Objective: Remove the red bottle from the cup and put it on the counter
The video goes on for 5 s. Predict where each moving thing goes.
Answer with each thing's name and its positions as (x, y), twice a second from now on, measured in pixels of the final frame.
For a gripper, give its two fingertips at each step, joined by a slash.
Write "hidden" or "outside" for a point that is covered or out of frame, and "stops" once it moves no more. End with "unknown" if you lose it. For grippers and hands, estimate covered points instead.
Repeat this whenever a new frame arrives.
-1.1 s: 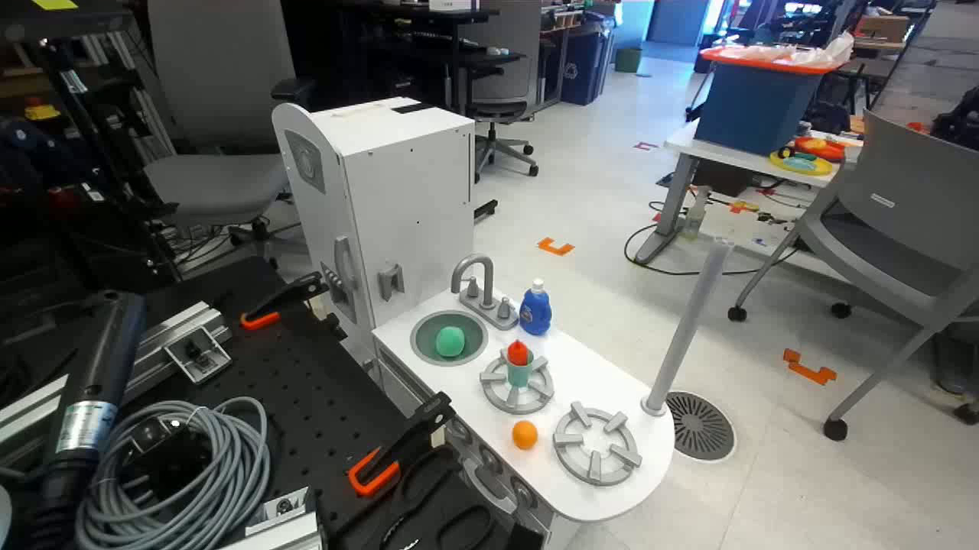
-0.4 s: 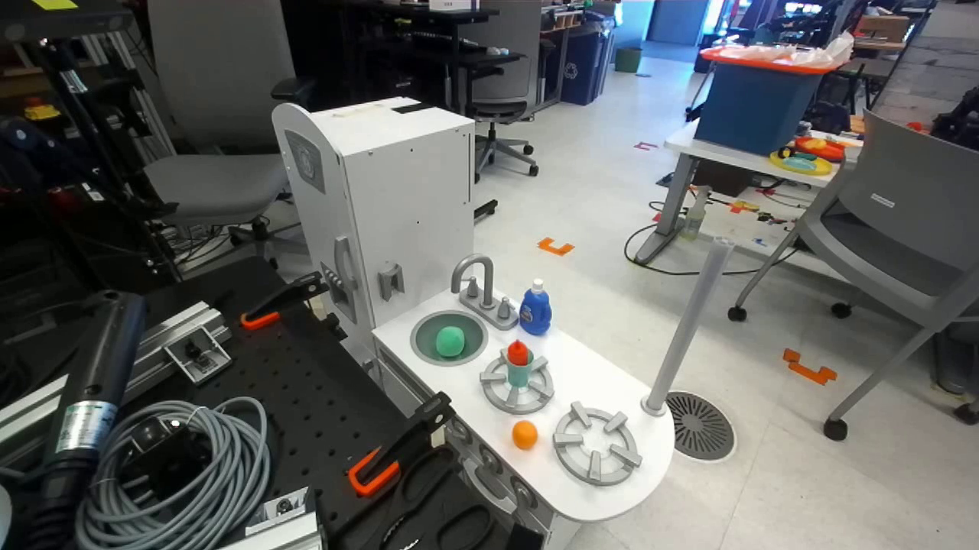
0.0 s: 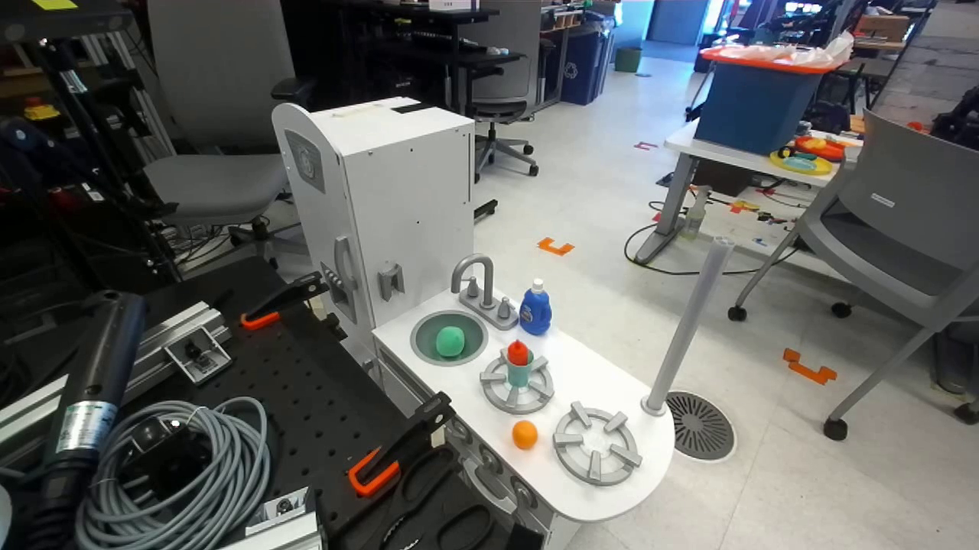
red bottle: (519, 364) (519, 364) (519, 364) (519, 364) (519, 364) (519, 364) (519, 364) (518, 362) (517, 353) (521, 330) (551, 313)
gripper: outside outside/(330, 5) (466, 167)/(430, 150) (505, 276)/(469, 252) (530, 308)/(496, 284) (533, 335)/(501, 312) (529, 357)/(499, 334) (524, 359)/(508, 347) (521, 351)/(509, 341) (524, 328)/(512, 318) (554, 310)/(543, 298)

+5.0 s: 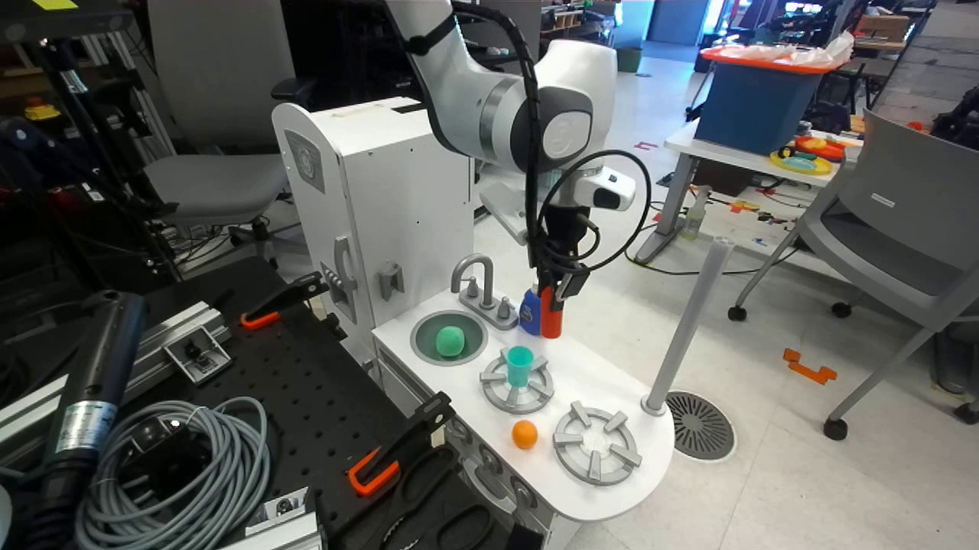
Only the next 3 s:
red bottle: (551, 313) (575, 320) (577, 349) (575, 363) stops
gripper: (554, 310)/(543, 298) (581, 318)/(572, 303) (579, 350)/(573, 334) (578, 367)/(573, 352) (582, 371)/(575, 349) (570, 363)/(557, 328) (528, 340)/(516, 307)

